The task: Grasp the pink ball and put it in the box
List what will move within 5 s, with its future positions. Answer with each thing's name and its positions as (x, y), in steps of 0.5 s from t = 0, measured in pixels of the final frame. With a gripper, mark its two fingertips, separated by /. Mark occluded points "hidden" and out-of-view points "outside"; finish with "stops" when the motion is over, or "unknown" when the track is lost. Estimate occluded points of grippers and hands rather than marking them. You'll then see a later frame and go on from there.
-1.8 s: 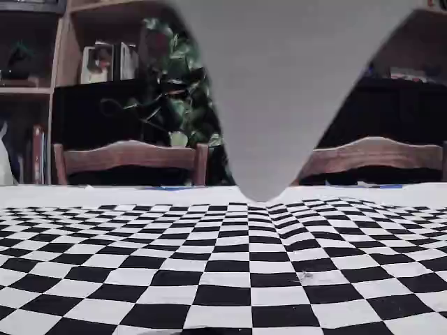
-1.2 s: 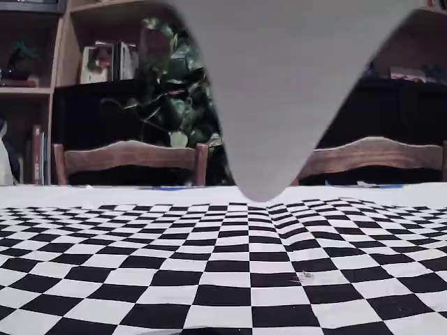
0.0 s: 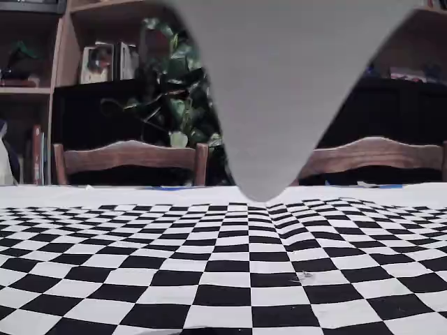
white robot gripper: (258, 195)/(261, 200) (258, 195)/(261, 200) (258, 195)/(261, 200) (258, 195)/(261, 200) (257, 179)/(260, 184) (255, 137)/(258, 142) (253, 96)/(256, 101) (251, 71)/(254, 76) outside outside outside

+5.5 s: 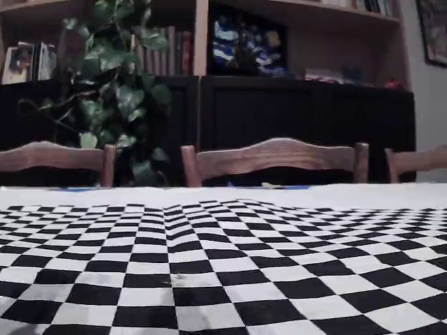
pink faceted ball: hidden hidden hidden hidden hidden (446, 291) (412, 290) (353, 289) (294, 288) (255, 288) (233, 289)

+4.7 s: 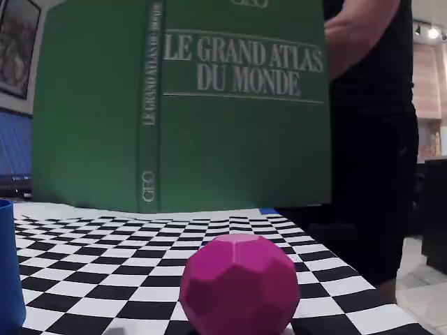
pink faceted ball: (240, 288) (228, 289) (216, 289) (206, 290) (201, 290) (197, 290) (197, 290) (197, 290) (192, 290) stops
white robot gripper: outside outside outside (135, 40)/(276, 36) (118, 61)/(277, 61) (103, 84)/(279, 89) (98, 117)/(281, 124) (94, 150)/(283, 158) (92, 180)/(285, 189) (89, 209)/(287, 221) (86, 236)/(289, 250)

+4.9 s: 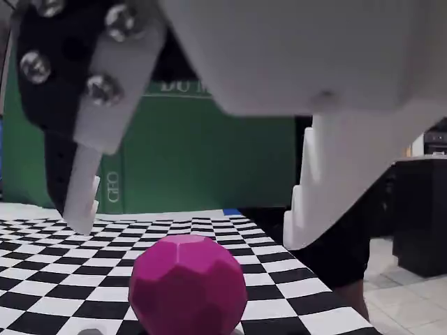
pink faceted ball: (188, 290) (190, 290) (193, 290) (195, 290) (197, 290) stops
white robot gripper: (86, 234)/(288, 248) (86, 243)/(289, 257) (86, 252)/(289, 267) (87, 260)/(289, 275) (89, 267)/(288, 282) (91, 274)/(288, 289) (93, 280)/(287, 294) (96, 286)/(286, 299) (98, 291)/(286, 303) (99, 296)/(285, 307) (101, 301)/(285, 312)

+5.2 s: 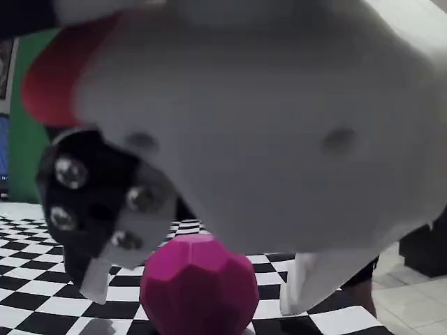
pink faceted ball: (199, 290) (199, 290) (234, 281) (233, 241) (232, 181) (232, 115) (232, 103) (231, 90) (231, 74) (231, 52) (232, 56)
white robot gripper: (101, 303)/(285, 313) (106, 304)/(285, 314) (177, 311)/(288, 311) (179, 273)/(286, 272) (181, 214)/(282, 213) (183, 150)/(278, 149) (184, 137)/(277, 136) (185, 125)/(276, 123) (185, 109)/(276, 107) (185, 87)/(275, 85) (184, 91)/(276, 89)

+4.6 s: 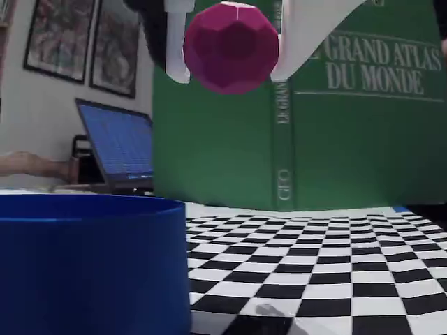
pink faceted ball: (231, 47) (232, 58) (232, 68) (229, 79) (229, 87) (230, 94) (231, 102) (231, 113) (231, 113) hidden hidden
white robot gripper: (185, 82)/(275, 80) (184, 93)/(276, 91) (183, 103)/(277, 102) (180, 114)/(276, 114) (180, 123)/(277, 122) (180, 130)/(278, 129) (180, 139)/(280, 138) (180, 149)/(280, 149) (180, 149)/(280, 149) (152, 142)/(280, 147) (117, 132)/(279, 144)

